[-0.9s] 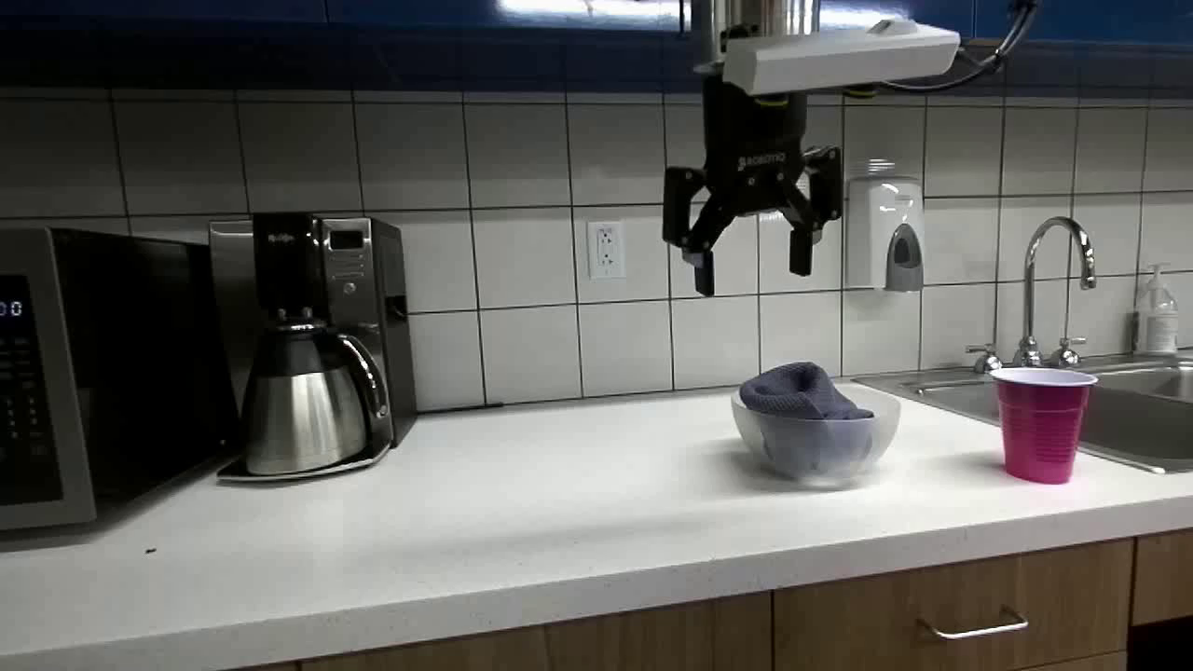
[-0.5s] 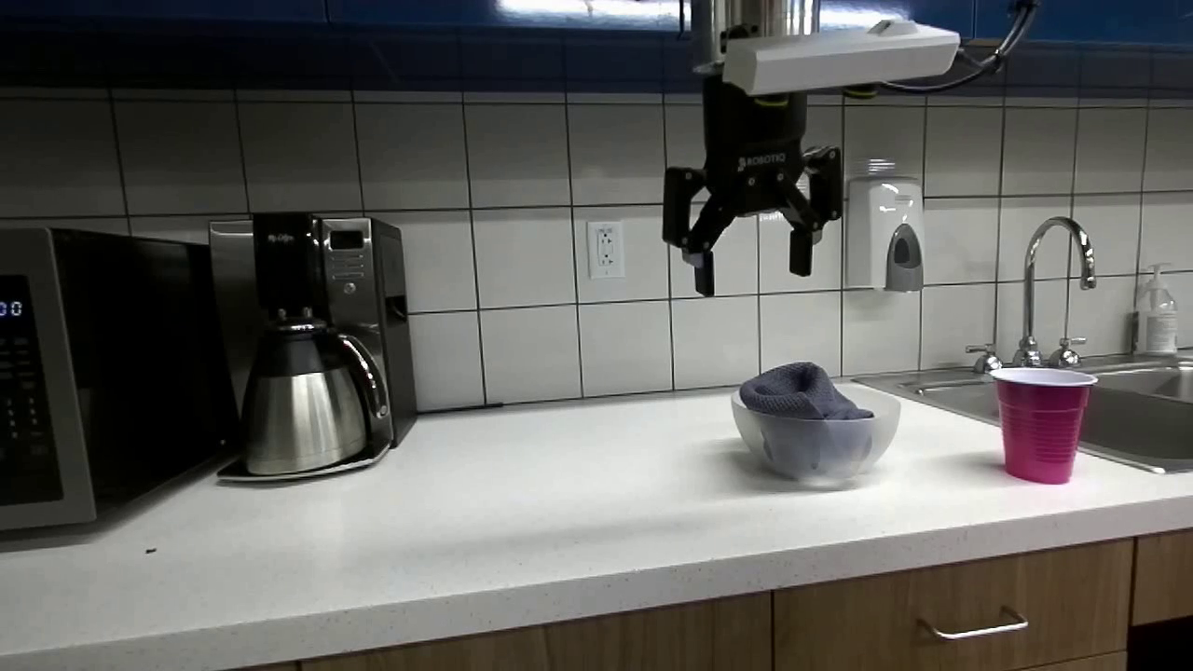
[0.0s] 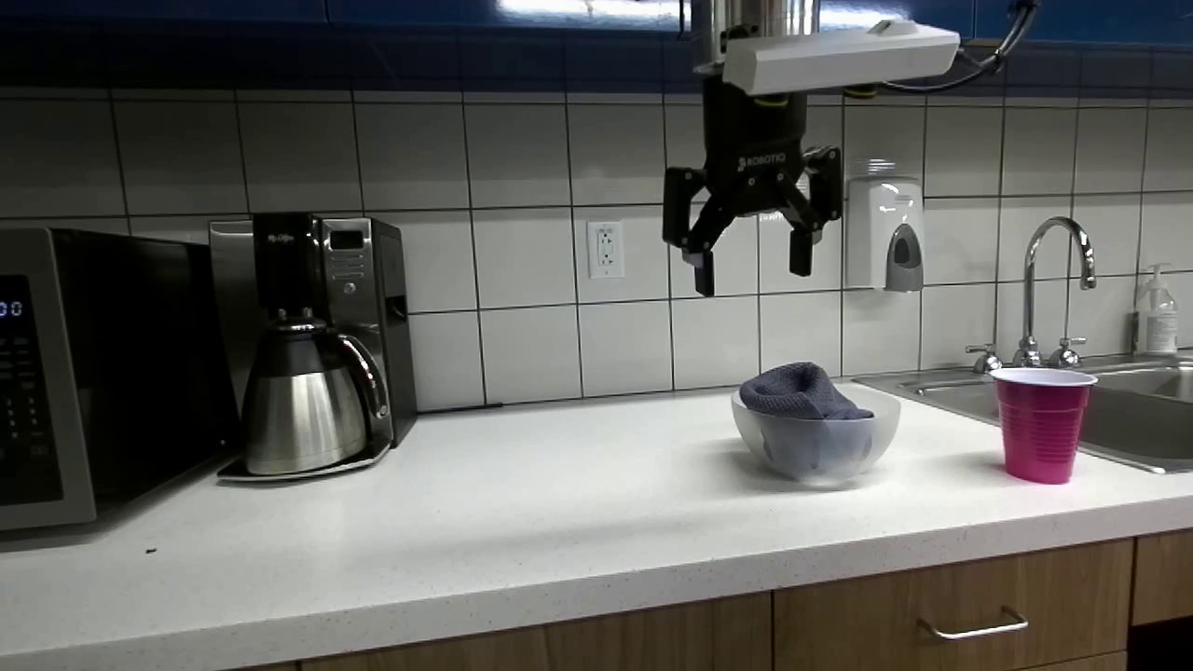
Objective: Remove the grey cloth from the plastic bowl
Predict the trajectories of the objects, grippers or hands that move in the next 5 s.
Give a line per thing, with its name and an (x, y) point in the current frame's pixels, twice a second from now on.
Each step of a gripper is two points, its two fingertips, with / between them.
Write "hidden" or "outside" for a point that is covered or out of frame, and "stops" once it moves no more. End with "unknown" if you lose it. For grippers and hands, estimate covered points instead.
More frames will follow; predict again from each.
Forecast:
gripper: (792, 271)/(709, 291) (792, 271)/(709, 291) (792, 271)/(709, 291) (794, 277)/(716, 291) (797, 293)/(727, 302) (819, 323)/(751, 329) (833, 337)/(768, 342) (835, 363)/(772, 368) (839, 386)/(776, 391) (840, 404)/(778, 408) (821, 413)/(792, 415)

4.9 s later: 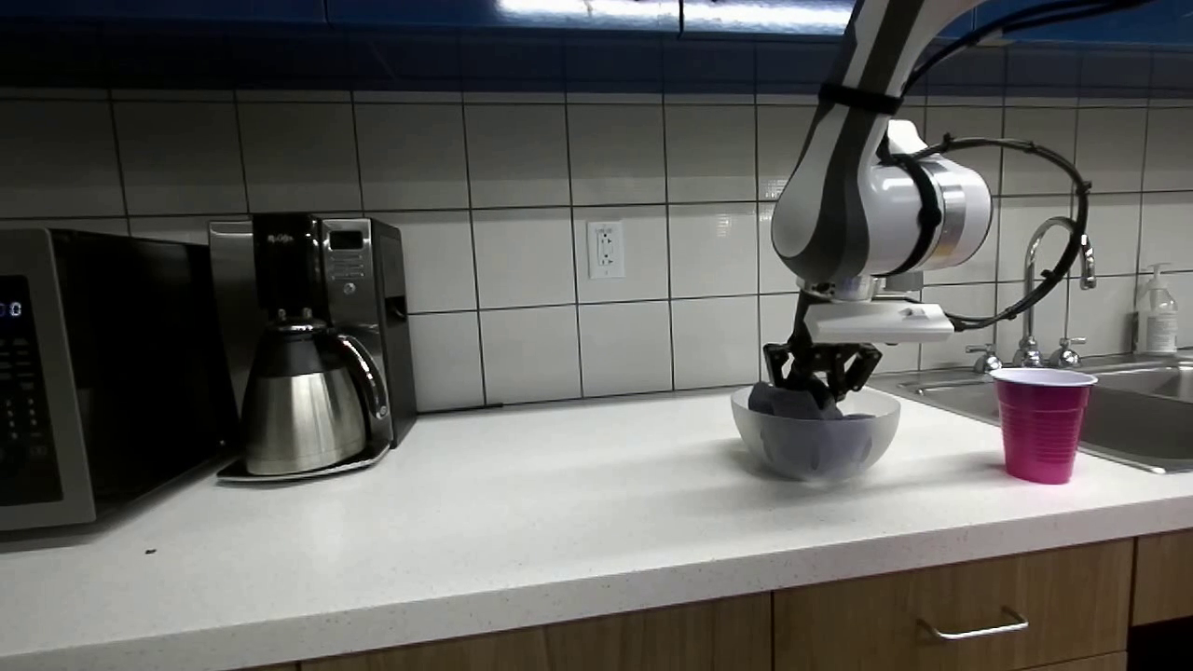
grey cloth: (811, 425) (811, 425) (807, 412) (804, 385) (789, 346) (762, 296) (718, 263) (651, 293) (652, 369) (649, 436) (659, 485)
gripper: (824, 413)/(790, 415) (806, 412)/(804, 412) (800, 380)/(798, 380) (805, 314)/(803, 314) (799, 249)/(797, 249) (771, 188)/(769, 188) (721, 151)/(719, 151) (661, 170)/(659, 171) (654, 245)/(652, 246) (661, 326)/(659, 326) (684, 371)/(662, 376)

